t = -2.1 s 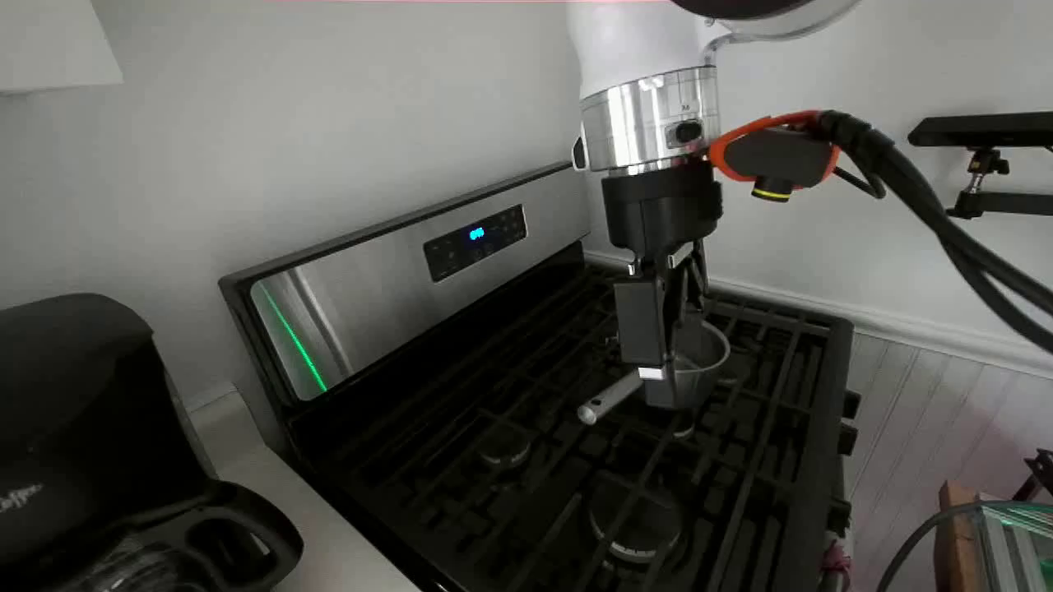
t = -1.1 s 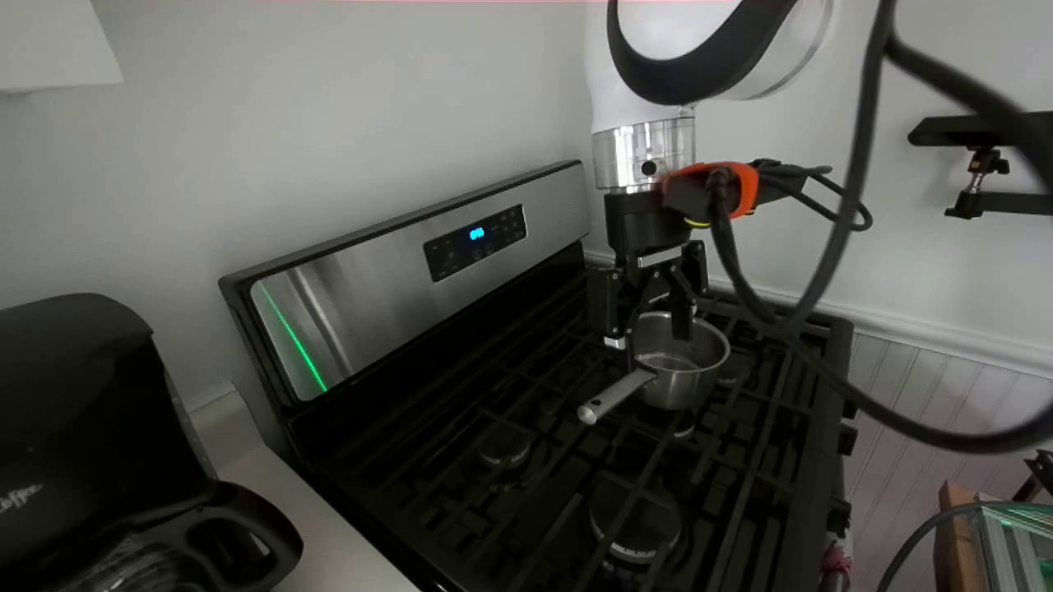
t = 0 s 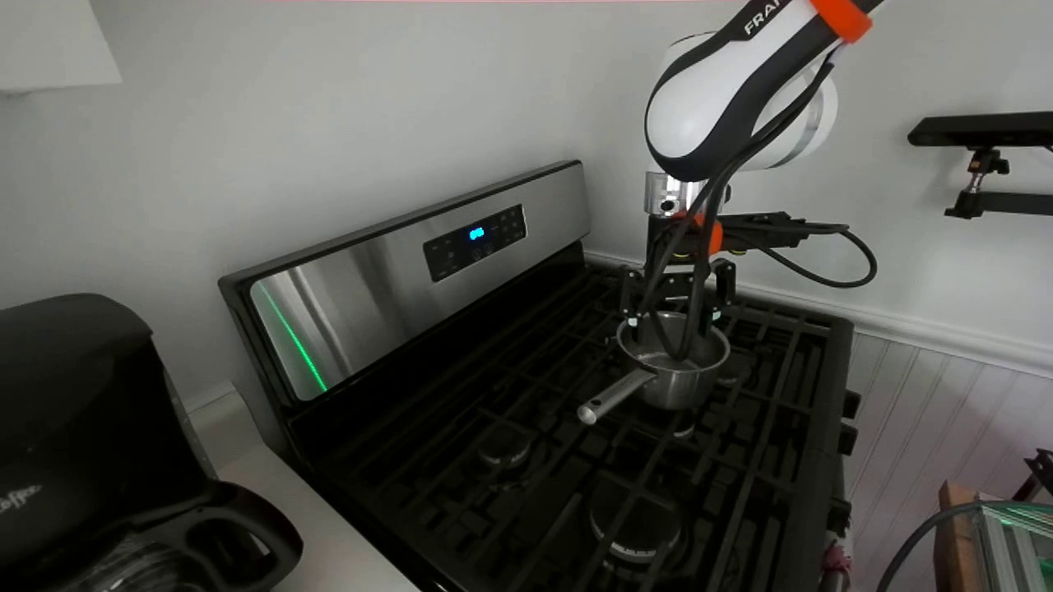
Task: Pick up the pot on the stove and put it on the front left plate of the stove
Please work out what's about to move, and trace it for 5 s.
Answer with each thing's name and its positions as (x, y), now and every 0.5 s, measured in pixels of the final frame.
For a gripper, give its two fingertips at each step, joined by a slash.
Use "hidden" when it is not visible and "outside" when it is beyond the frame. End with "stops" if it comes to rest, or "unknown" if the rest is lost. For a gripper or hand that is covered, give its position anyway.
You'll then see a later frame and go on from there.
stainless steel saucepan: (666, 363) (666, 363) (666, 363) (666, 363) (666, 363) (666, 363) (665, 365) (666, 378) (663, 386) (660, 391) (673, 419)
gripper: (702, 335)/(640, 341) (720, 343)/(659, 346) (724, 348)/(663, 350) (723, 342)/(661, 343) (738, 341)/(676, 345) (747, 360)/(683, 361) (731, 375)/(686, 371) (716, 375)/(705, 374) (713, 376)/(709, 375) (708, 381)/(703, 381) (717, 403)/(713, 403)

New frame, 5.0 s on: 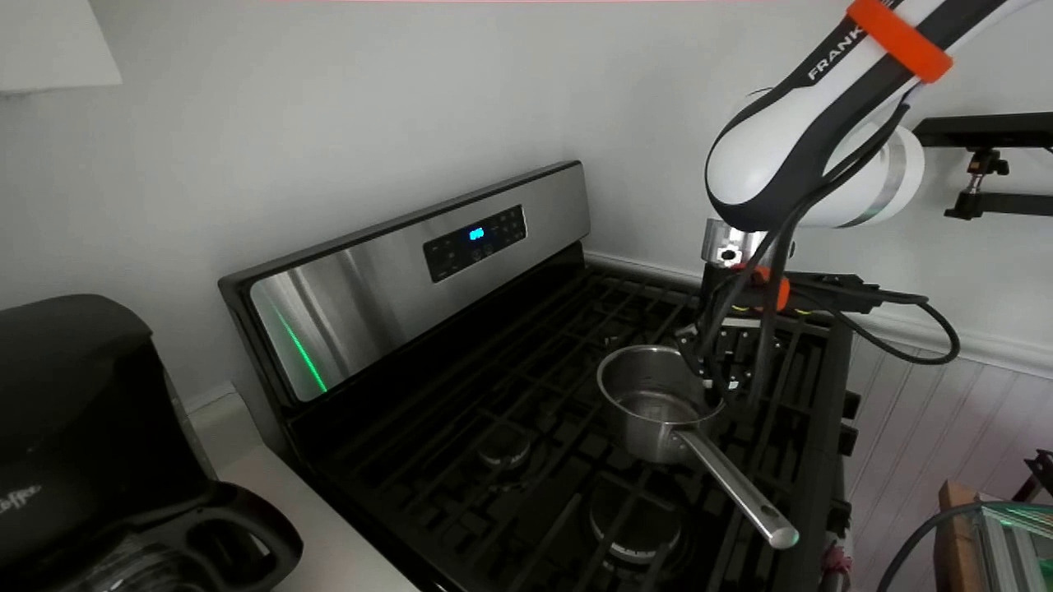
stainless steel saucepan: (673, 419) (687, 452) (677, 463) (676, 471) (680, 474) (679, 471) (672, 465) (665, 459) (665, 460) (671, 468) (672, 471)
gripper: (717, 403)/(713, 403) (731, 430)/(726, 430) (722, 441)/(717, 442) (726, 450)/(721, 450) (728, 454)/(724, 454) (742, 452)/(709, 454) (755, 454)/(707, 457) (728, 454)/(720, 455) (723, 450)/(718, 450) (738, 460)/(733, 461) (738, 464)/(733, 464)

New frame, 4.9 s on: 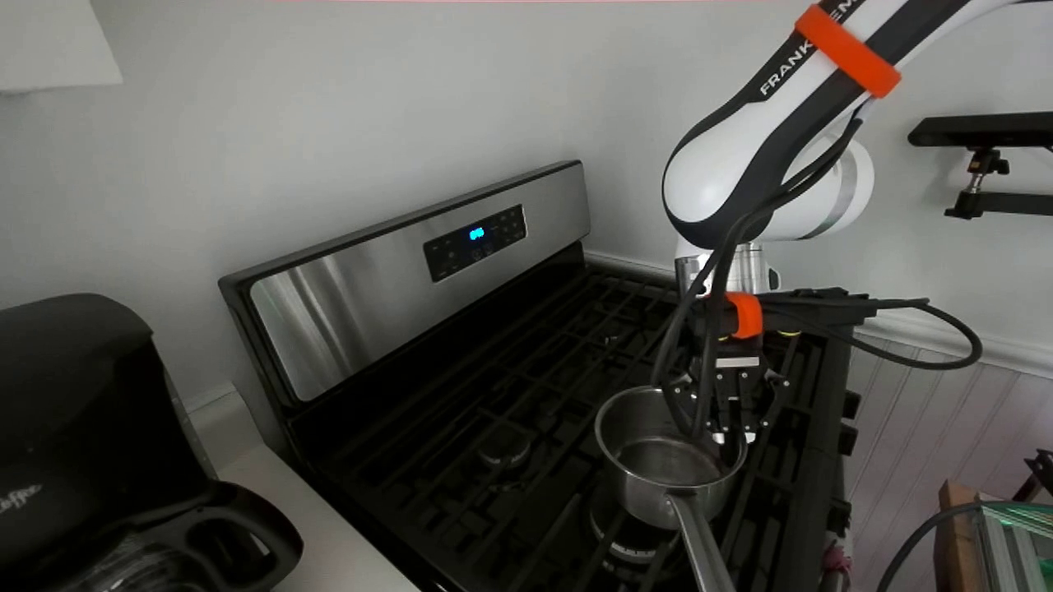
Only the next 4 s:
gripper: (738, 463)/(733, 463) (761, 471)/(724, 473) (764, 472)/(721, 473) (775, 453)/(692, 453) (741, 398)/(661, 392) (709, 346)/(632, 341) (699, 315)/(626, 317) (696, 276)/(624, 282) (696, 265)/(624, 269)

